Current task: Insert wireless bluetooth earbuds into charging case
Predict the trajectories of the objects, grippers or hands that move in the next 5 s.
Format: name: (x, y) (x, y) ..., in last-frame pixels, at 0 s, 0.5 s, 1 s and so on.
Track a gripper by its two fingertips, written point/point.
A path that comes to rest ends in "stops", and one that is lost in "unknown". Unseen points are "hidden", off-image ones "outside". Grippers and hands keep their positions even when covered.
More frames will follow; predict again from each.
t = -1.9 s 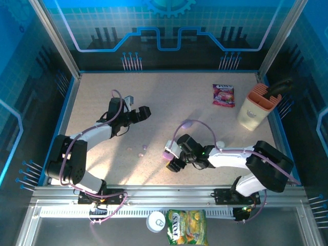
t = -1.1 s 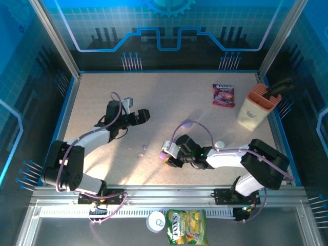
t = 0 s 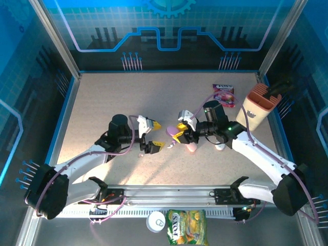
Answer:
purple charging case: (173, 131) (170, 135) (169, 136) (169, 136) (169, 135) (166, 131) (164, 126) (161, 122) stops
robot's left gripper: (161, 127)/(165, 143) (167, 132)/(169, 145) (169, 133)/(169, 143) (169, 135)/(169, 142) (169, 135)/(169, 141) (169, 136)/(169, 143) (169, 132)/(169, 139) (162, 123)/(163, 129) stops
robot's right gripper: (174, 135)/(176, 129) (171, 138)/(172, 132) (171, 139)/(172, 133) (170, 140)/(172, 131) (171, 135)/(175, 125) (175, 126)/(180, 116) (186, 113)/(195, 106) (183, 126)/(192, 126) (173, 134)/(181, 134) (169, 137)/(176, 137) (169, 141)/(174, 140)

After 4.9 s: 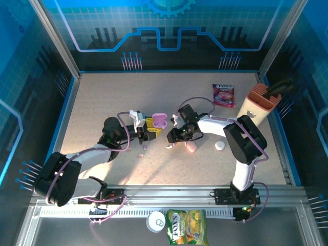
robot's right gripper: (169, 140)/(175, 140) (169, 142)/(173, 142) (170, 145)/(174, 144) (171, 145)/(173, 145) (180, 136)/(183, 135) (177, 136)/(180, 135) (170, 141)/(174, 140) (172, 140)/(174, 140) (172, 134)/(183, 130) (163, 128)/(172, 117) (161, 122)/(171, 111)

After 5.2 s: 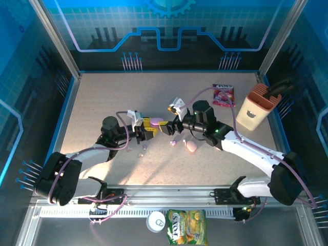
robot's right gripper: (160, 121)/(169, 109) (158, 120)/(167, 108) (157, 123)/(166, 110) (157, 125)/(164, 110) (156, 127)/(163, 112) (157, 122)/(165, 108) (156, 112)/(167, 99) (166, 104)/(177, 95) (182, 126)/(189, 126) (174, 140)/(179, 141) (174, 142)/(177, 142)

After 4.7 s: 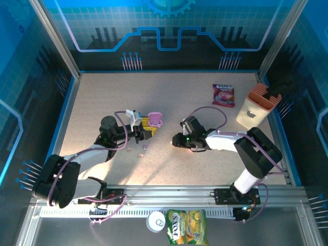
purple earbud: hidden hidden hidden (173, 145) (174, 145) hidden hidden hidden (175, 134) hidden (174, 134)
robot's right gripper: (174, 141)/(179, 142) (175, 142)/(177, 142) (178, 138)/(180, 138) (173, 138)/(176, 138) (173, 141)/(178, 140) (175, 143)/(178, 142) (178, 142)/(180, 142) (177, 142)/(179, 141) (176, 131)/(178, 131) (174, 132)/(180, 133) (173, 132)/(178, 133)

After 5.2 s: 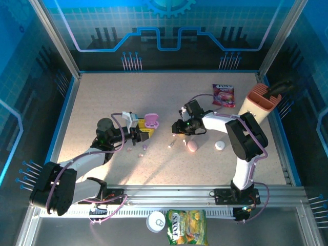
purple earbud: (174, 134) (173, 134) (173, 134) (172, 134) hidden hidden hidden hidden hidden (155, 125) (155, 124)
robot's right gripper: (173, 131)/(178, 132) (173, 131)/(177, 132) (172, 131)/(174, 132) (172, 131)/(174, 132) (179, 126)/(181, 127) (189, 128)/(191, 128) (179, 117)/(180, 117) (162, 118)/(163, 117) (155, 121)/(156, 120) (156, 122)/(157, 121) (156, 124)/(161, 117)

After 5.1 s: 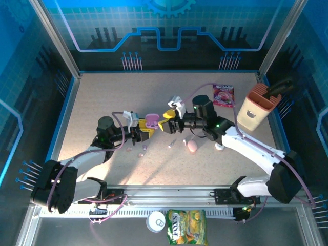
purple charging case: (152, 121) (151, 119) (149, 118) (148, 118) (148, 118) (148, 118) (148, 118) (147, 118) (146, 117) (147, 115) (155, 116)
purple earbud: (155, 124) (154, 121) (152, 120) (152, 120) (151, 120) (151, 120) (151, 120) (151, 120) (150, 119) (151, 116) (158, 117)
purple earbud: (145, 148) (145, 148) (145, 148) (144, 148) (144, 149) (144, 149) (143, 150) (142, 150) (150, 148) (171, 127) (168, 118)
robot's left gripper: (152, 123)/(154, 129) (151, 121)/(153, 127) (148, 119)/(151, 125) (148, 119)/(150, 125) (148, 119)/(150, 126) (148, 120)/(150, 126) (148, 120)/(150, 126) (147, 120)/(150, 126) (146, 119)/(149, 125) (147, 116)/(151, 121) (153, 117)/(158, 122)
robot's right gripper: (159, 121)/(164, 115) (169, 119)/(176, 118) (149, 135)/(155, 135) (141, 141)/(146, 141) (141, 144)/(145, 144) (142, 146)/(146, 146) (142, 147)/(146, 147) (142, 147)/(144, 147) (150, 144)/(152, 144) (172, 123)/(174, 123) (170, 114)/(172, 113)

